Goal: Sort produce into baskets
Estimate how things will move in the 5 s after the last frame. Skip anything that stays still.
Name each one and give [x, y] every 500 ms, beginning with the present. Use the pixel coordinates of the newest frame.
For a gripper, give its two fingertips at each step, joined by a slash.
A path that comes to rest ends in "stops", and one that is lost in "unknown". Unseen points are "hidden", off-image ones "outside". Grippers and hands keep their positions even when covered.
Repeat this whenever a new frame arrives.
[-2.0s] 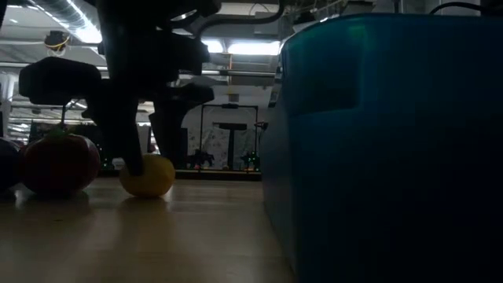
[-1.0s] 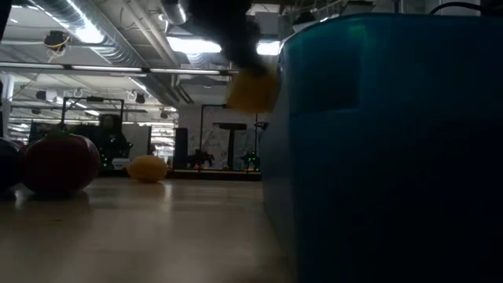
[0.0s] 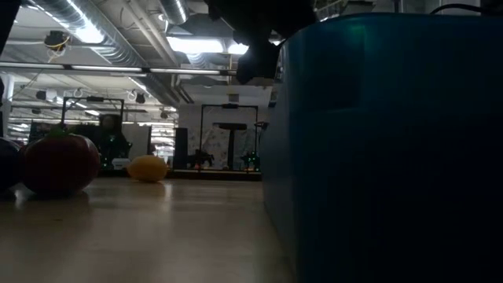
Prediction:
yellow lemon: [147, 169] [147, 169] [147, 169] [147, 169] [147, 169] [146, 169] [144, 169] [184, 145] [224, 122] hidden hidden
robot's left gripper: [315, 86]/[332, 62] [271, 80]/[281, 62] [202, 88]/[207, 83] [170, 114]/[169, 116] [151, 141]/[147, 149] [149, 159]/[152, 169] [145, 166]/[151, 176] [176, 160]/[184, 159] [245, 115]/[255, 98] [314, 56]/[326, 13] [317, 88]/[330, 44]

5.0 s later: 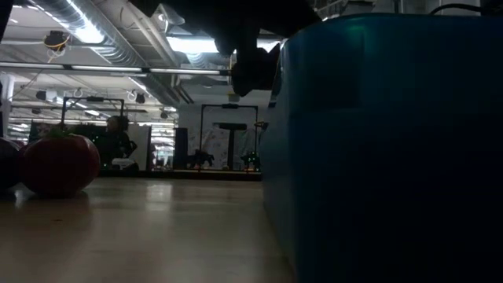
green leafy vegetable: hidden hidden hidden hidden hidden hidden hidden hidden hidden [35, 55] [151, 37]
robot's left gripper: [317, 88]/[330, 44] [315, 74]/outside [320, 66]/outside [267, 46]/outside outside outside outside outside outside outside [269, 64]/[289, 15]
robot's right gripper: outside outside outside outside outside outside outside outside outside/[493, 57] outside outside/[401, 15]

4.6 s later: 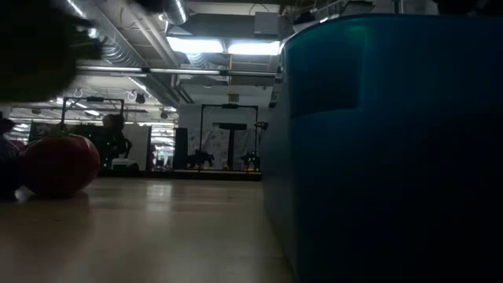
green leafy vegetable: [35, 55] [180, 32] [296, 16] [297, 25] hidden hidden hidden hidden hidden hidden hidden
red tomato: [60, 164] [60, 164] [60, 164] [60, 164] [60, 164] [60, 164] [60, 164] [60, 164] [60, 164] [56, 165] [180, 103]
robot's left gripper: [17, 96]/outside [297, 62]/[318, 20] [309, 74]/[328, 52] [299, 82]/[321, 63] [272, 81]/[287, 68] [157, 105]/[159, 98] [125, 100]/[103, 85] [96, 132]/[52, 126] [84, 165]/[30, 167] [83, 172]/[38, 174] [174, 130]/[170, 108]
robot's right gripper: outside outside/[392, 22] [380, 30]/[375, 46] [380, 35]/[375, 50] [382, 46]/[377, 60] stops

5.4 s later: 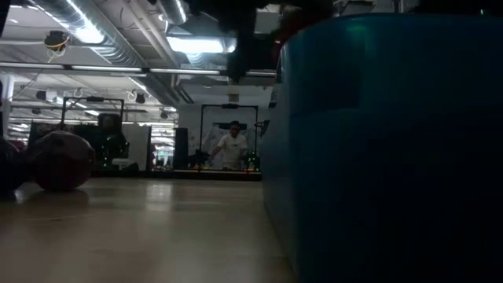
robot's left gripper: [309, 66]/[329, 14] [321, 88]/[343, 39] [308, 121]/[326, 72] [299, 124]/[310, 73] [145, 88]/[155, 15] outside outside outside outside outside outside
robot's right gripper: [379, 24]/[374, 41] [339, 1]/[335, 21] outside/[274, 16] outside/[262, 16] [262, 9]/[263, 27] [263, 15]/[264, 33] stops

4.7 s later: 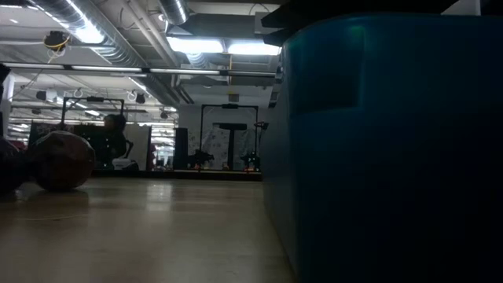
crumpled gray wrapper: hidden hidden [178, 53] [209, 50] [240, 46] [249, 47] [251, 42] [251, 41] [251, 43] stops
robot's left gripper: outside [15, 104]/[49, 91] [172, 52]/[189, 35] [209, 38]/[225, 20] [236, 45]/[251, 25] [237, 43]/[253, 23] [238, 40]/[253, 19] [239, 40]/[254, 19] [239, 41]/[254, 20] [252, 44]/[267, 23] [252, 45]/[267, 25]
robot's right gripper: [263, 17]/[265, 34] [263, 19]/[265, 37] [263, 12]/[265, 36] [263, 10]/[265, 36] [261, 18]/[263, 43] [261, 31]/[265, 54] [263, 35]/[266, 58] [257, 23]/[259, 44] [256, 31]/[257, 41] [257, 37]/[259, 47] [258, 38]/[259, 48]

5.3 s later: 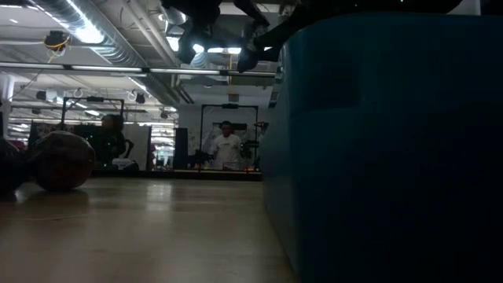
crumpled gray wrapper: [251, 47] [253, 53] [264, 72] hidden hidden hidden hidden hidden hidden hidden hidden
red onion: [61, 161] [61, 161] [61, 161] [61, 161] [61, 161] [61, 161] [61, 161] [61, 161] [67, 161] [73, 161] [72, 161]
dark purple eggplant: [3, 166] [3, 166] [3, 166] [3, 166] [3, 166] [3, 166] [3, 166] [3, 166] [10, 165] [16, 166] [14, 167]
robot's left gripper: [253, 44]/[269, 24] [252, 45]/[273, 18] [233, 25]/outside [224, 37]/[243, 14] [203, 56]/[222, 32] [106, 96]/[113, 69] [18, 110]/[6, 97] outside outside outside outside
robot's right gripper: [258, 38]/[259, 48] [257, 37]/[258, 47] [268, 85]/[271, 91] [293, 84]/[296, 88] [315, 108]/[318, 110] [317, 109]/[319, 112] [316, 109]/[323, 115] stops

